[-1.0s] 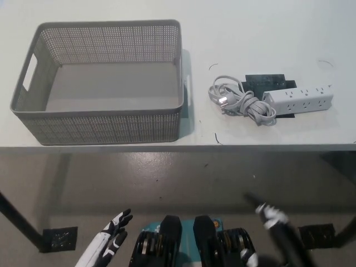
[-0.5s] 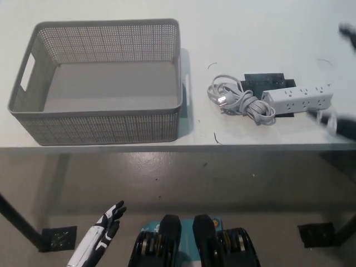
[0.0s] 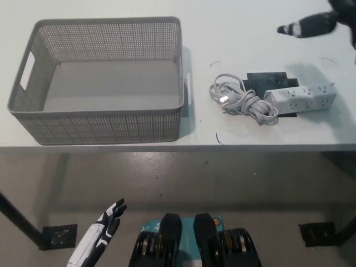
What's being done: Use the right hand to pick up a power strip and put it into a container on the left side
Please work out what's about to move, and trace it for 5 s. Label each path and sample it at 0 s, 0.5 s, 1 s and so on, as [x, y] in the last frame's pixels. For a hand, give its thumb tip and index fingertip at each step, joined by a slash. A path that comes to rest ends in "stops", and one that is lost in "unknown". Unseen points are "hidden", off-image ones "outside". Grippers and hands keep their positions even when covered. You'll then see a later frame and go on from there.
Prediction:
white power strip with bundled cord: [273, 100] [273, 100] [273, 100] [273, 100] [273, 100] [273, 100] [274, 100] [275, 99] [278, 98] [281, 93] [284, 81]
left robot hand: [118, 219]/[123, 199] [118, 217]/[123, 198] [116, 211]/[121, 190] [111, 206]/[117, 181] [111, 201]/[118, 176] [110, 198]/[117, 172] [110, 195]/[116, 168] stops
right robot hand: [278, 30]/[305, 0] [259, 78]/[248, 28] [255, 86]/[246, 43] [259, 68]/[246, 26] [260, 90]/[247, 53] [258, 120]/[246, 78] [258, 130]/[247, 90] [254, 125]/[249, 91] [252, 123]/[251, 89] [252, 117]/[253, 84] [253, 100]/[256, 68]

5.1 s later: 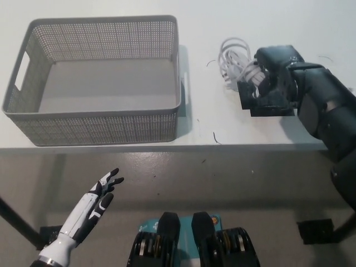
white power strip with bundled cord: [285, 78] [277, 29] [265, 2] [198, 12] [130, 34] [96, 90] [111, 92] stops
left robot hand: [112, 194]/[118, 169] [112, 194]/[119, 169] [113, 195]/[120, 170] [119, 197]/[126, 172] [128, 202]/[135, 176] [145, 206]/[154, 179] [148, 204]/[157, 176] [147, 204]/[156, 175] [149, 206]/[158, 179] [149, 207]/[157, 181] [144, 204]/[152, 179]
right robot hand: [253, 97]/[257, 65] [239, 46]/[246, 15] [216, 18]/[223, 0] [160, 34]/[163, 4] [98, 60]/[101, 24] [39, 38]/[22, 0] outside outside [236, 12]/[253, 0] [202, 205]/[208, 142] [215, 254]/[226, 182]

